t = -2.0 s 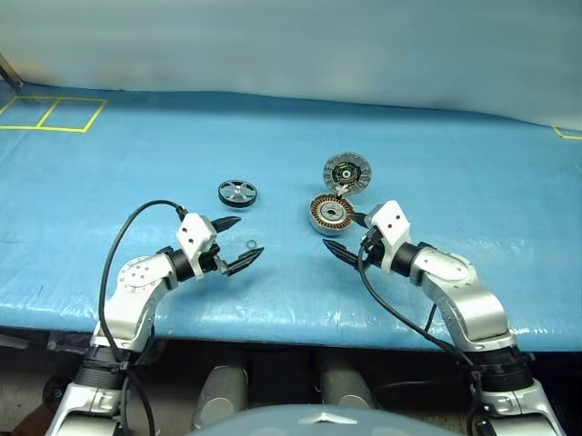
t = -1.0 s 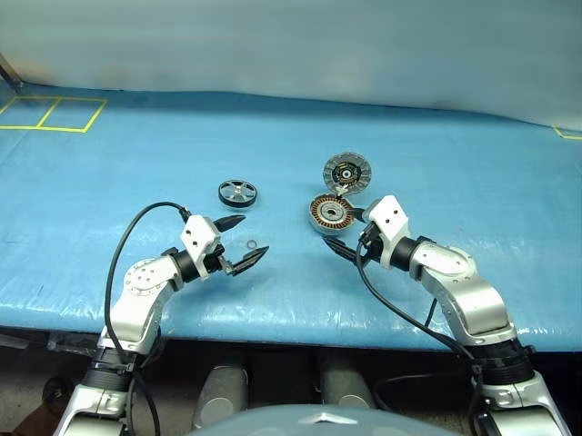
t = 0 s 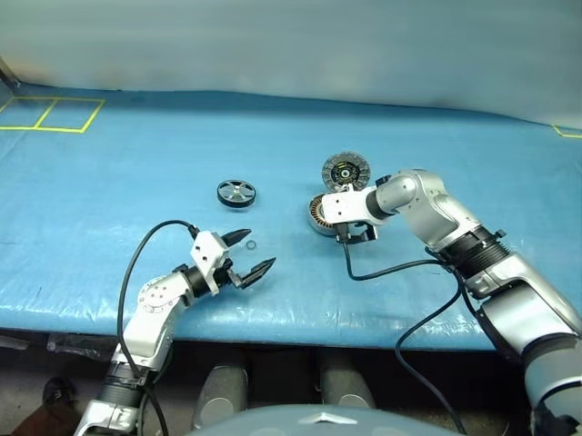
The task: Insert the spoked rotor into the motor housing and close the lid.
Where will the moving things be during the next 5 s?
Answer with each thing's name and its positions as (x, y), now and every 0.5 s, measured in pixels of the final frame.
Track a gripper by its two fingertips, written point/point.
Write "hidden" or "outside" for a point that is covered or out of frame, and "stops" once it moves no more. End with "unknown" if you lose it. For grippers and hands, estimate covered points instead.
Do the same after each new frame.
motor housing with copper coils: (331, 214) (331, 214) (330, 216) (313, 241) (292, 254) (282, 257) stops
round motor lid: (346, 173) (346, 173) (345, 174) (328, 198) (307, 210) (295, 212) (288, 212) stops
left gripper: (252, 230)/(276, 258) (249, 233)/(274, 259) (249, 233)/(274, 260) (238, 233)/(263, 259) (226, 234)/(252, 259) (225, 235)/(251, 260) (224, 234)/(249, 260) (226, 230)/(250, 257) (232, 226)/(253, 251) (239, 227)/(256, 250) (246, 231)/(255, 243)
right gripper: (337, 200)/(335, 239) (337, 202)/(337, 242) (338, 203)/(336, 233) (323, 228)/(320, 258) (305, 241)/(302, 271) (294, 244)/(291, 275) (283, 234)/(285, 280) (297, 228)/(294, 272) (326, 230)/(310, 263) stops

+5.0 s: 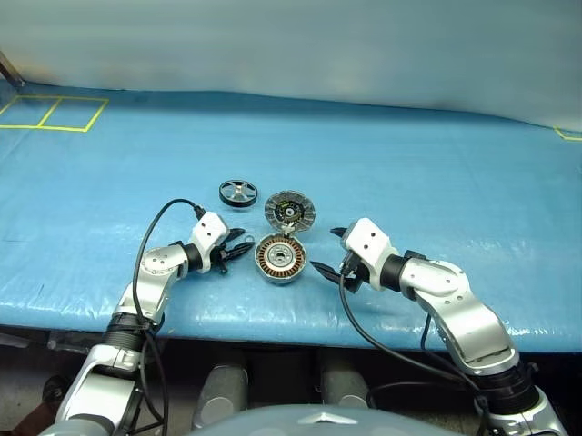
small metal washer: (249, 239) (246, 238) (243, 239) (269, 249) (277, 251) stops
left gripper: (246, 231)/(255, 243) (245, 233)/(251, 241) (243, 233)/(248, 243) (269, 243)/(273, 254) (278, 245)/(280, 256) (280, 247)/(282, 259) (282, 250)/(285, 261) (284, 248)/(283, 260) (287, 251)/(287, 254) (286, 250)/(286, 254) (284, 245)/(284, 250)
right gripper: (329, 231)/(310, 262) (329, 230)/(310, 260) (318, 236)/(300, 268) (318, 247)/(301, 278) (319, 250)/(302, 280) stops

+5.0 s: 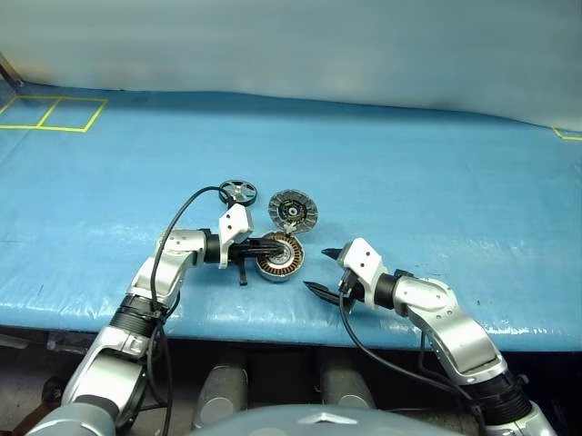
left gripper: (284, 245)/(284, 250) (284, 251)/(284, 255) (286, 254)/(285, 259) (292, 240)/(291, 243) (290, 253)/(290, 257) (281, 242)/(280, 245) (249, 220)/(250, 223) (237, 183)/(236, 203) (224, 166)/(216, 196) (231, 175)/(223, 200) (239, 183)/(230, 204)

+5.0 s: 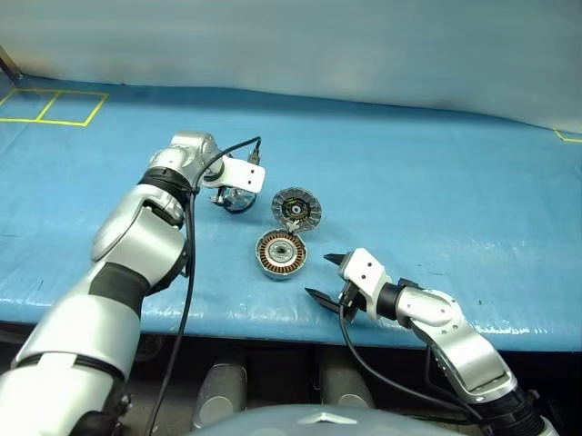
spoked rotor: (237, 199) (238, 201) (238, 198) (239, 188) (246, 193) (255, 208) (265, 223) (270, 230) (273, 234) (277, 238) (278, 243)
left gripper: (239, 183)/(230, 204) (237, 188)/(230, 204) (236, 188)/(230, 200) (236, 179)/(232, 190) (243, 183)/(238, 196) (252, 198)/(244, 211) (262, 213)/(251, 227) (268, 219)/(256, 232) (272, 222)/(260, 236) (276, 226)/(264, 240) (279, 226)/(266, 243)
right gripper: (323, 256)/(305, 289) (322, 252)/(304, 284) (323, 250)/(304, 282) (322, 247)/(303, 279) (324, 246)/(304, 277) (327, 246)/(306, 275) (330, 246)/(309, 274) (330, 248)/(309, 275) (328, 249)/(308, 277) (327, 250)/(307, 278) (325, 251)/(304, 279)

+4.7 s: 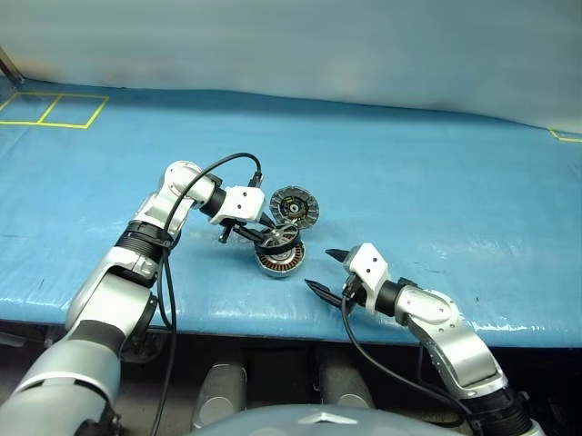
spoked rotor: (277, 239) (279, 245) stops
left gripper: (276, 227)/(265, 241) (281, 226)/(268, 245) (286, 224)/(271, 247) (286, 226)/(276, 245) (284, 235)/(279, 246) (282, 247)/(279, 251) (281, 248)/(279, 251) (282, 247)/(280, 251) (283, 246)/(281, 250) (281, 244)/(279, 248) (279, 240)/(277, 243)

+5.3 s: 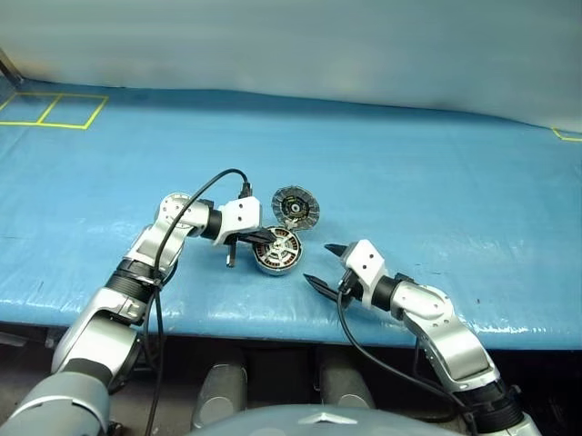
round motor lid: (296, 208) (290, 212) (291, 212) (290, 212) (288, 213) (280, 225) (275, 253) stops
left gripper: (277, 237)/(276, 241) (276, 244)/(276, 247) (278, 236)/(277, 240) (261, 238)/(260, 241) (252, 247)/(252, 250) (242, 251)/(243, 254) (236, 248)/(237, 251) (246, 246)/(246, 249) stops
right gripper: (324, 246)/(303, 274) (326, 247)/(304, 274) (325, 240)/(303, 267) (333, 224)/(319, 237) (318, 206)/(316, 210) (275, 203)/(272, 206) (266, 246)/(264, 250) (262, 243)/(259, 247) (268, 239)/(259, 251) (274, 236)/(259, 255) (276, 233)/(258, 256)

